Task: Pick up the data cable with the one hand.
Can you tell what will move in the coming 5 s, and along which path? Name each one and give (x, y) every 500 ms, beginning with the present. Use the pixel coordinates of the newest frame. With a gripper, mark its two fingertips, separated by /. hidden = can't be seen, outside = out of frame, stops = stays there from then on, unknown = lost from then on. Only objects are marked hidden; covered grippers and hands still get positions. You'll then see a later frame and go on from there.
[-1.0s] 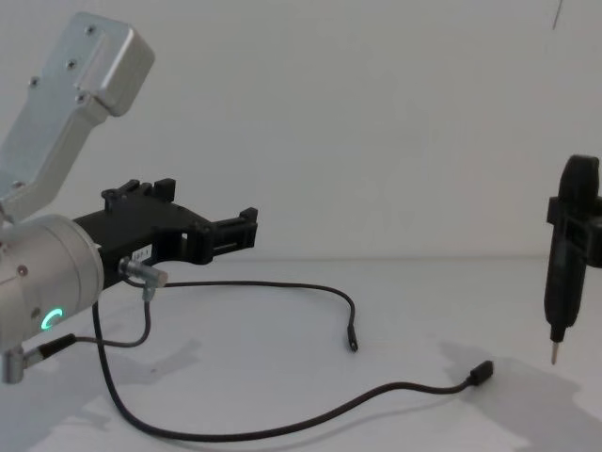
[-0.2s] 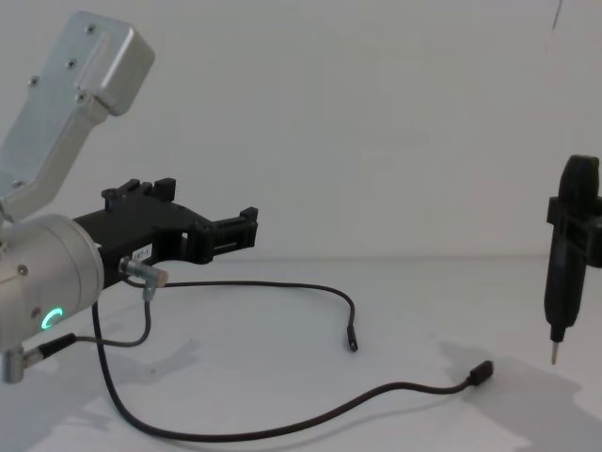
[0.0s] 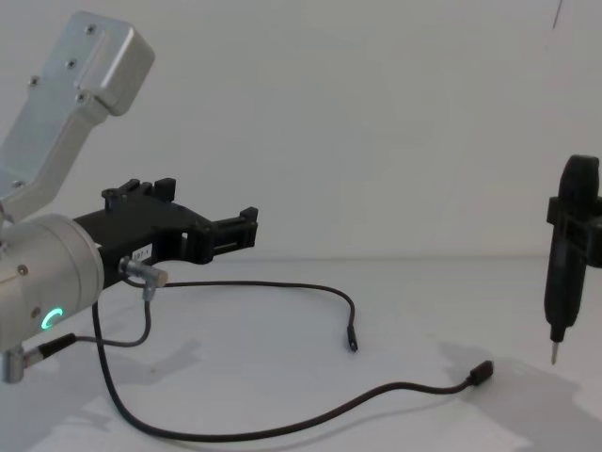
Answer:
left gripper: (250, 225)/(166, 192) (250, 225)/(166, 192) (257, 228)/(173, 195) (290, 244)/(212, 207) (337, 279)/(264, 241) (390, 330)/(318, 292) (426, 363)/(355, 330) (435, 392)/(370, 361) (425, 397)/(379, 373) (413, 396)/(387, 381) (402, 394)/(397, 390)

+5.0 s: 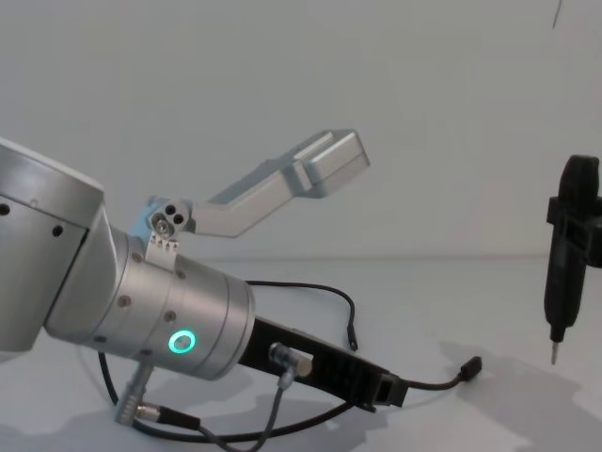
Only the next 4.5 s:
black data cable: (265, 375) (268, 369) (275, 351) (281, 340) stops
black test pen: (569, 250) (569, 234) (571, 167) (573, 124) (575, 130) (569, 135) (565, 139) (562, 147) (558, 152) (557, 152)
left gripper: (402, 394)/(397, 390) (406, 382)/(400, 377) (415, 347)/(407, 340) (421, 326)/(412, 318) (423, 320)/(414, 311) stops
right gripper: (562, 218)/(552, 210) (562, 201)/(553, 195) (567, 132)/(558, 126) (572, 85)/(563, 80) (574, 90)/(565, 86) (568, 95)/(560, 90) (563, 100)/(555, 96) (557, 108)/(550, 105) (552, 112)/(546, 108) (550, 112)/(545, 108)

